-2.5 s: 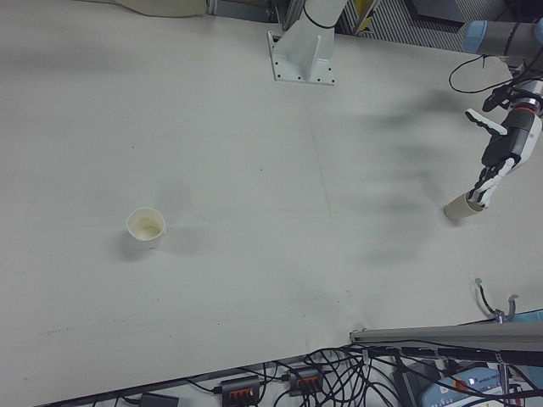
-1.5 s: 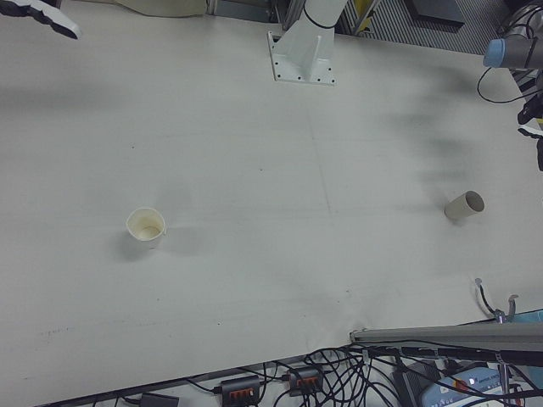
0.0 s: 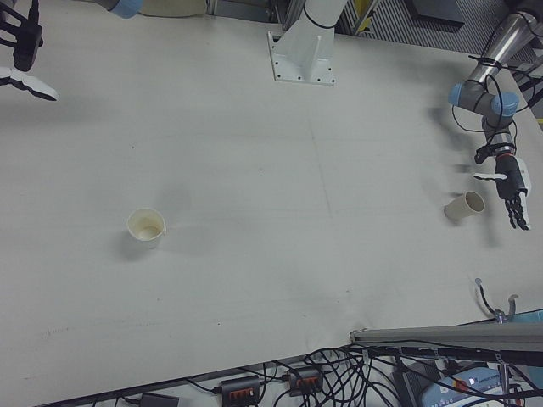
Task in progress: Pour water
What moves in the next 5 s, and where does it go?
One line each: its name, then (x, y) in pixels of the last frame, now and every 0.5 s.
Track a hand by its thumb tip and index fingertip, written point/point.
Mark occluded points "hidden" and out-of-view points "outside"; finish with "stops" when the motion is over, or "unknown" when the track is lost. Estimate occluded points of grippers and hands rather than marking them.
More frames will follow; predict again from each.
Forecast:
beige paper cup: (464, 206) (464, 206) (464, 206) (465, 207) (465, 208) (465, 208) (464, 208) (465, 209) (468, 211) (472, 213) (479, 212)
left robot hand: (58, 98)/(0, 182) (60, 101)/(0, 185) (62, 101)/(0, 186) (64, 101)/(0, 186) (65, 100)/(0, 186) (67, 101)/(0, 187) (68, 103)/(0, 188) (70, 104)/(0, 190) (72, 105)/(0, 191) (75, 107)/(0, 192) (83, 120)/(0, 205)
right robot hand: (474, 176)/(527, 229) (458, 174)/(506, 227) (454, 178)/(500, 231) (457, 185)/(502, 238) (458, 191)/(503, 244) (454, 191)/(492, 243) (449, 192)/(480, 242) (448, 194)/(474, 239) (453, 198)/(474, 233) (458, 203)/(474, 227) (466, 204)/(480, 221)

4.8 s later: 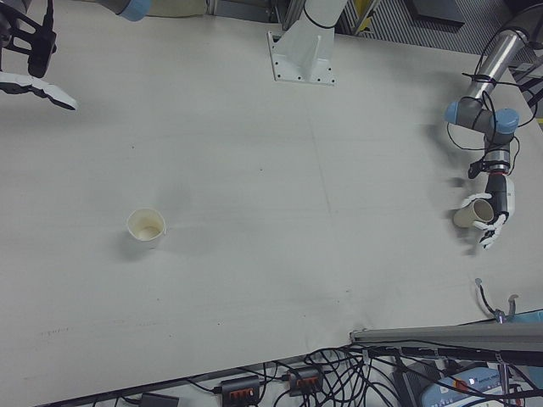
white paper cup: (146, 228) (146, 228) (146, 228) (146, 228) (146, 228) (146, 228) (146, 228) (146, 224) (147, 218) (156, 208) (183, 189)
beige paper cup: (473, 214) (486, 208) (496, 202) (503, 193) (508, 186) (509, 185) (510, 184) (509, 185) (509, 186) (504, 187) (489, 188)
left robot hand: (76, 108)/(0, 193) (92, 138)/(0, 224) (110, 165)/(12, 247) (131, 185)/(40, 259) (147, 199)/(68, 267) (155, 203)/(92, 265) (163, 208)/(116, 264) (166, 208)/(130, 253) (167, 208)/(142, 240) (176, 199)/(159, 225) (200, 173)/(188, 206)
right robot hand: (462, 205)/(474, 223) (473, 201)/(488, 218) (483, 194)/(499, 212) (491, 185)/(507, 202) (497, 178)/(513, 196) (498, 177)/(513, 195) (499, 176)/(514, 194) (498, 177)/(514, 194) (498, 178)/(514, 196) (493, 179)/(508, 197) (478, 178)/(491, 197)

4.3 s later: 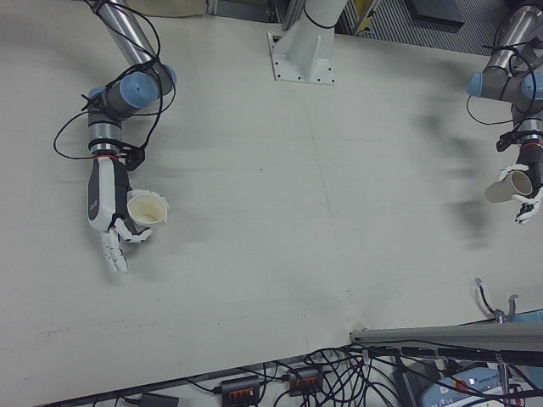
white paper cup: (148, 215) (175, 195) (200, 178) (216, 170) (250, 157) (298, 140) (346, 123) (363, 105) (357, 91) (343, 91) (323, 99)
beige paper cup: (508, 187) (494, 187) (475, 187) (438, 180) (407, 170) (382, 157) (357, 145) (348, 140) (350, 141) stops
left robot hand: (168, 208)/(150, 231) (192, 181)/(179, 212) (214, 158)/(206, 194) (227, 149)/(223, 185) (260, 135)/(260, 170) (307, 119)/(313, 150) (354, 102)/(366, 130) (370, 84)/(390, 101) (363, 69)/(392, 74) (352, 70)/(381, 75) (334, 77)/(362, 82)
right robot hand: (497, 179)/(513, 197) (483, 178)/(497, 197) (464, 177)/(476, 195) (426, 168)/(434, 186) (395, 156)/(401, 174) (370, 143)/(374, 159) (346, 130)/(347, 145) (337, 125)/(337, 139) (339, 126)/(338, 140) stops

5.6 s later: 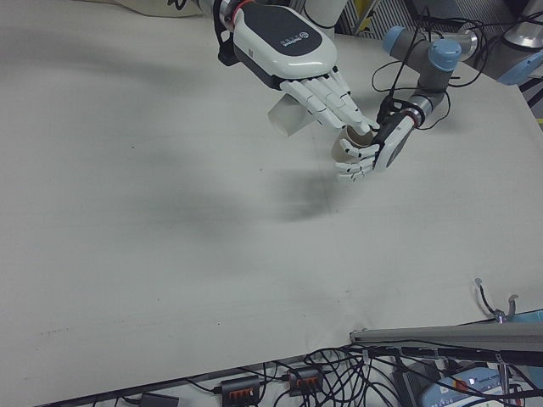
white paper cup: (300, 109) (246, 139) (193, 169) (163, 180) (146, 182) (149, 184) (152, 185) (154, 186) (154, 186) (154, 186) (146, 202)
beige paper cup: (353, 142) (407, 170) (461, 197) (490, 211) (506, 218) (507, 216) stops
left robot hand: (311, 86)/(339, 92) (258, 118)/(265, 144) (204, 149)/(191, 197) (179, 162)/(156, 212) (167, 166)/(139, 213) (173, 169)/(141, 212) (179, 171)/(143, 210) (184, 174)/(145, 209) (183, 175)/(145, 209) (183, 176)/(145, 209) (172, 193)/(138, 224)
right robot hand: (342, 127)/(341, 141) (396, 157)/(401, 173) (451, 187)/(461, 205) (479, 202)/(492, 220) (495, 211)/(510, 227) (497, 209)/(512, 225) (498, 208)/(514, 224) (500, 205)/(517, 223) (499, 196)/(528, 232) (499, 188)/(540, 241) (506, 178)/(541, 233)

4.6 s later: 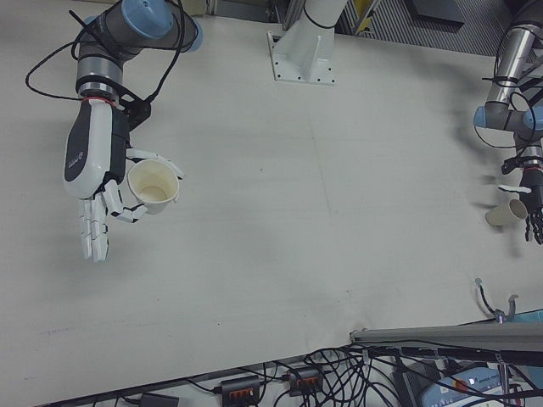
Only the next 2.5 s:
white paper cup: (154, 186) (144, 204) (137, 220) (142, 219) (146, 219) (148, 219)
left robot hand: (182, 176)/(145, 209) (170, 196)/(137, 226) (161, 211)/(131, 242) (167, 203)/(134, 253) (173, 196)/(135, 264) (176, 198)/(132, 266)
right robot hand: (499, 187)/(541, 242) (507, 177)/(541, 232) (514, 169)/(541, 223) stops

